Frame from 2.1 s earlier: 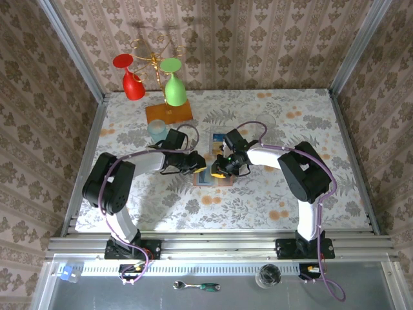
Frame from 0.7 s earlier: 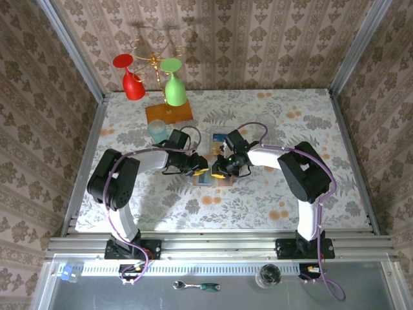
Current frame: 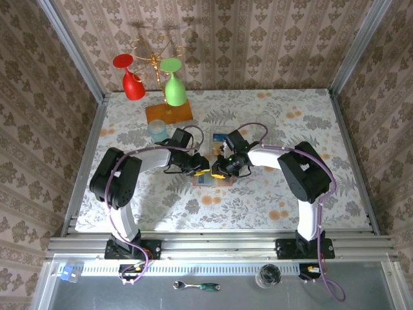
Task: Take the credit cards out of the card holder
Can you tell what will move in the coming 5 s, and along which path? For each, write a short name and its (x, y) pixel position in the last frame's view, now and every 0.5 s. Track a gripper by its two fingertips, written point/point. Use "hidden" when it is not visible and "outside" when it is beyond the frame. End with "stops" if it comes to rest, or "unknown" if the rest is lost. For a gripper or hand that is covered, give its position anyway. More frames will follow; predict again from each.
robot's left gripper: (205, 172)/(209, 169) (204, 172)/(209, 170) (204, 172)/(210, 169) (203, 171)/(211, 168) (203, 169)/(210, 166) (204, 170)/(210, 168) (207, 168)/(211, 167) (214, 171)/(218, 169) (220, 171)/(224, 169) (221, 165)/(226, 163) (200, 168)/(204, 165)
robot's right gripper: (212, 174)/(214, 175) (212, 175)/(215, 175) (213, 175)/(215, 176) (213, 175)/(215, 175) (213, 175)/(215, 175) (213, 175)/(215, 176) (213, 172)/(216, 174) (230, 161)/(233, 163) (232, 162)/(235, 164) (231, 163)/(234, 164) (216, 166)/(220, 167)

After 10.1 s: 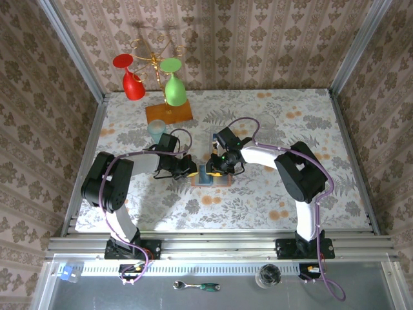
blue credit card: (206, 174) (208, 174) (208, 174) (208, 174) (208, 174) (208, 174) (209, 174) (211, 173) (215, 170) (222, 157) (227, 143)
robot's left gripper: (197, 172)/(197, 172) (197, 172)/(197, 172) (201, 172)/(201, 172) (202, 173)/(202, 173) (201, 174)/(201, 174) (201, 175)/(201, 175) (201, 175)/(201, 175) (201, 175)/(201, 175) (201, 174)/(201, 174) (199, 166)/(199, 166) (193, 163)/(193, 163)
robot's right gripper: (208, 172)/(212, 173) (210, 172)/(214, 173) (211, 170)/(215, 171) (212, 171)/(217, 173) (212, 171)/(217, 172) (211, 172)/(215, 173) (210, 171)/(212, 172) (214, 171)/(215, 172) (217, 169)/(217, 169) (223, 157)/(223, 157) (229, 143)/(229, 143)

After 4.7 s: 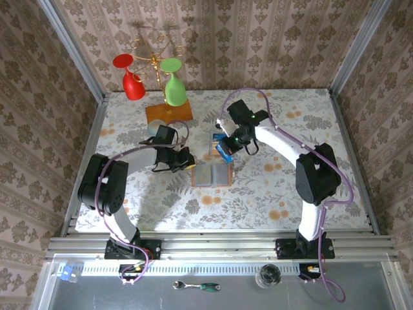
blue credit card: (224, 152) (230, 138) (223, 132) (223, 136) (223, 138) (223, 138) (223, 138) hidden hidden hidden hidden
robot's left gripper: (195, 164)/(195, 164) (192, 163)/(193, 163) (192, 161)/(192, 161) (192, 160)/(192, 160) (193, 162)/(193, 162) (193, 171)/(193, 171) (194, 175)/(194, 174) stops
robot's right gripper: (225, 150)/(225, 150) (228, 137)/(228, 137) (223, 129)/(223, 129) (225, 133)/(226, 131) (225, 135)/(227, 132) (219, 145)/(222, 144) (209, 160)/(211, 160) (207, 166)/(210, 167) (201, 168)/(207, 170) (201, 173)/(207, 174) (205, 173)/(210, 174)

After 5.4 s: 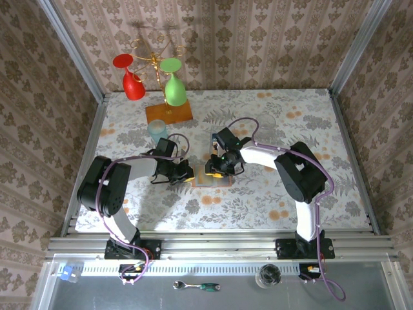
robot's left gripper: (194, 177)/(194, 177) (192, 173)/(192, 173) (201, 171)/(204, 169) (204, 173)/(205, 172) (203, 174)/(206, 171) (205, 172)/(207, 170) (208, 170)/(210, 169) (219, 168)/(223, 165) (218, 167)/(222, 163) (200, 171)/(203, 169) (198, 174)/(198, 173)
robot's right gripper: (208, 173)/(214, 175) (209, 174)/(215, 175) (210, 173)/(215, 175) (210, 173)/(215, 175) (210, 173)/(215, 175) (210, 173)/(215, 175) (213, 165)/(218, 167) (223, 159)/(229, 161) (224, 159)/(229, 161) (213, 167)/(217, 168) (213, 170)/(216, 171)

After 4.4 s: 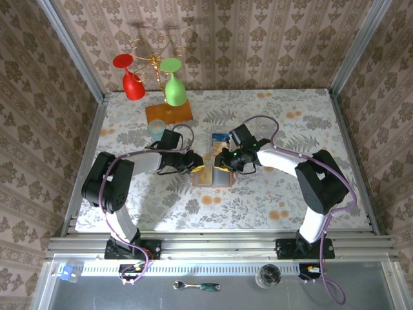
robot's left gripper: (202, 167)/(205, 165) (198, 174)/(199, 173) (194, 175)/(195, 174) (194, 171)/(196, 169) (199, 174)/(199, 174) (198, 176)/(198, 175) (197, 176)/(197, 175) (197, 175)/(197, 175) (196, 176)/(196, 176) (196, 175)/(196, 175) (198, 172)/(198, 171)
robot's right gripper: (215, 166)/(219, 167) (213, 169)/(216, 170) (213, 173)/(216, 174) (212, 173)/(215, 174) (209, 171)/(213, 173) (206, 173)/(210, 174) (205, 173)/(209, 175) (205, 174)/(208, 175) (207, 174)/(211, 175) stops

